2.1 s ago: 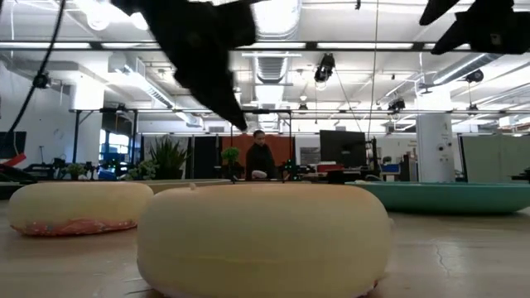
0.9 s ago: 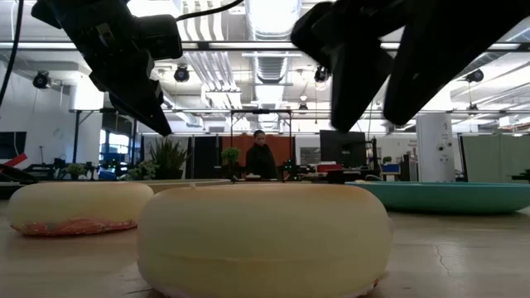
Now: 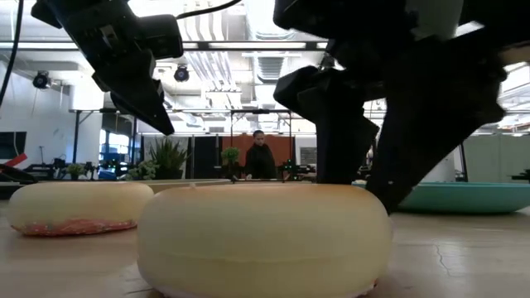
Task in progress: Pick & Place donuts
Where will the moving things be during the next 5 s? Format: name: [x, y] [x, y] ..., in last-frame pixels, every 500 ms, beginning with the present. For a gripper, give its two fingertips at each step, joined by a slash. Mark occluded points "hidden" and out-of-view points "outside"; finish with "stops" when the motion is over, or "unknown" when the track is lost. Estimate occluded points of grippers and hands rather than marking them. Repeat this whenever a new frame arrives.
white donut with red icing: hidden hidden [308, 87] [282, 41] [279, 41] [275, 43] [274, 42] [279, 53] [336, 96] [387, 132] [413, 154]
robot's left gripper: [169, 130]/[167, 125] [169, 130]/[167, 125] [177, 123]/[175, 117] [234, 54]/[238, 49] [247, 55]/[258, 42] [269, 48]/[283, 36] [269, 47]/[274, 44] [268, 57]/[268, 57] [321, 103]/[321, 103] [403, 148]/[403, 148] [424, 169]/[425, 171]
robot's right gripper: [364, 219]/[328, 209] [345, 222]/[340, 221] [301, 74]/[301, 74] [290, 50]/[290, 50] [278, 31]/[278, 31] [274, 36]/[274, 36] [273, 33]/[274, 35] [320, 37]/[331, 54] outside/[385, 12] outside outside

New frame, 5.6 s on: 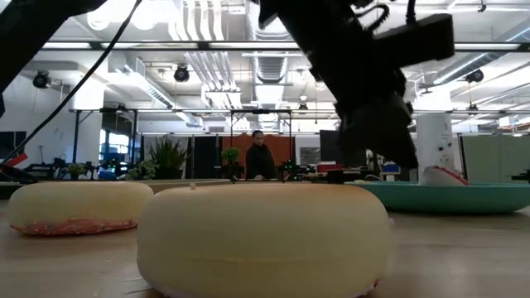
golden donut with red icing: hidden hidden hidden hidden hidden hidden hidden hidden hidden [364, 73] [379, 88]
pink donut with chocolate drizzle: [264, 243] [264, 243] [264, 243] [264, 243] [264, 243] [264, 243] [266, 241] [259, 208] [239, 178] [190, 234] [181, 246]
robot's left gripper: [408, 151]/[410, 164] [321, 130]/[321, 133] [200, 108]/[195, 98] [142, 131]/[134, 120] [131, 112]/[124, 102] [137, 107]/[129, 98] [139, 108]/[130, 100] [144, 107]/[136, 101] [147, 107]/[141, 101] [166, 95]/[161, 87] [204, 75]/[200, 62]
robot's right gripper: outside outside [385, 19]/[389, 44] [290, 64]/[286, 86] [181, 103]/[195, 126] [186, 164]/[202, 170] [179, 205]/[197, 204] [245, 228]/[252, 221] [256, 145]/[256, 145] [338, 70]/[338, 70] [406, 122]/[406, 122]

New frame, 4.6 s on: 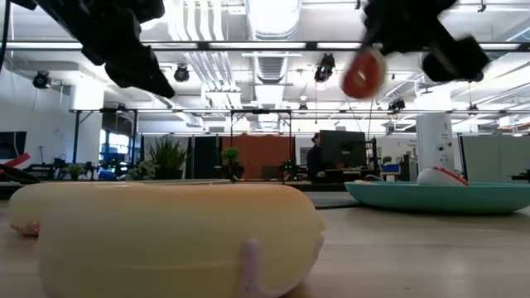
golden donut with red icing: [364, 73] [383, 91] [399, 111] [401, 114] [399, 113] [395, 108] [393, 110] [427, 117] [480, 184] hidden hidden
robot's left gripper: [170, 92]/[166, 84] [229, 62]/[226, 47] [372, 87]/[381, 77] [389, 102]/[407, 92] [387, 107]/[409, 97] [384, 110]/[405, 101] [384, 115]/[391, 113] [386, 119]/[386, 119] [392, 116]/[396, 115] [372, 129]/[382, 127] [347, 103]/[354, 99]
robot's right gripper: [354, 78]/[354, 78] [401, 116]/[402, 116] [394, 109]/[394, 110] [397, 115]/[398, 115] [395, 110]/[395, 110] [385, 101]/[385, 101] [390, 106]/[390, 107] [423, 110]/[428, 115] [405, 98]/[427, 119] [418, 100]/[438, 122] [430, 113]/[445, 134]

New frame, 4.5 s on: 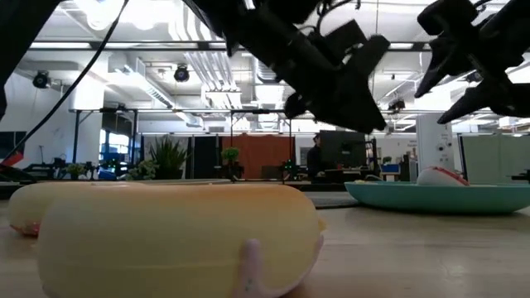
golden donut with red icing: hidden hidden hidden hidden hidden hidden hidden [441, 173] [388, 137] [356, 104] [344, 94]
robot's left gripper: [372, 129]/[382, 127] [347, 103]/[354, 99] [297, 107]/[303, 101] [286, 107]/[291, 100] [286, 107]/[291, 100] [292, 96]/[297, 88] [291, 97]/[296, 88] [291, 98]/[296, 90] [290, 99]/[295, 91] [316, 79]/[322, 70] [330, 97]/[343, 86]
robot's right gripper: [418, 100]/[438, 122] [430, 113]/[445, 134] [464, 131]/[479, 146] [491, 146]/[505, 146] [488, 149]/[501, 148] [474, 186]/[480, 177] [484, 199]/[487, 189] [460, 185]/[461, 185] [378, 136]/[378, 136] [354, 94]/[355, 95] [343, 89]/[344, 90]

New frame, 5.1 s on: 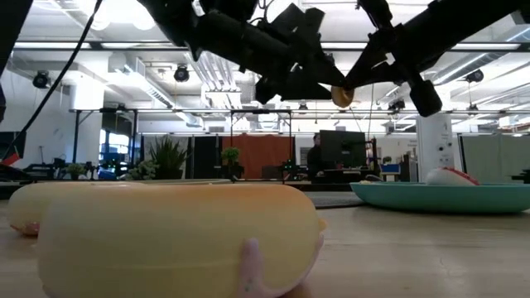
white donut with red icing: [451, 181] [451, 181] [451, 181] [451, 181] [451, 181] [451, 181] [463, 181] [470, 181] stops
golden donut with red icing: [342, 93] [340, 88] [337, 91] [342, 110] [386, 141] [416, 170] hidden hidden hidden hidden hidden
robot's left gripper: [332, 95]/[345, 84] [328, 102]/[343, 95] [339, 96]/[344, 95] [338, 105]/[339, 105] [389, 160]/[389, 161] [418, 164]/[423, 169] [401, 179]/[405, 188] [390, 136]/[395, 140] [308, 106]/[310, 104] [279, 117]/[282, 114] [276, 122]/[279, 118]
robot's right gripper: [342, 88]/[343, 88] [340, 84]/[340, 84] [340, 85]/[340, 86] [353, 77]/[370, 100] [396, 45]/[418, 61] [396, 32]/[416, 49] [399, 41]/[420, 56] [427, 58]/[449, 72] [517, 135]/[509, 143] [503, 182]/[481, 174] [488, 204]/[469, 194]

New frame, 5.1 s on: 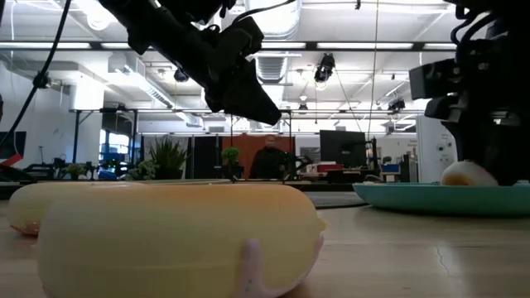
white donut with red icing: [469, 179] [458, 181] stops
golden donut with red icing: hidden hidden [425, 133] [376, 85] [362, 83] [363, 80] [362, 81] [363, 85] [372, 96] [381, 106] [388, 115]
robot's left gripper: [276, 122]/[279, 118] [276, 120]/[280, 117] [280, 117]/[284, 113] [334, 82]/[342, 75] [354, 92]/[365, 87] [354, 84]/[365, 78] [355, 84]/[366, 77] [351, 90]/[367, 80] [357, 91]/[369, 85] [360, 98]/[361, 98] [399, 124]/[399, 124]
robot's right gripper: [485, 202]/[469, 194] [460, 181]/[459, 181] [429, 115]/[429, 115] [376, 79]/[376, 79] [368, 70]/[368, 70] [367, 70]/[367, 70] [366, 72]/[366, 72] [366, 72]/[366, 72] [366, 76]/[366, 76] [389, 89]/[395, 94] [410, 47]/[424, 62]

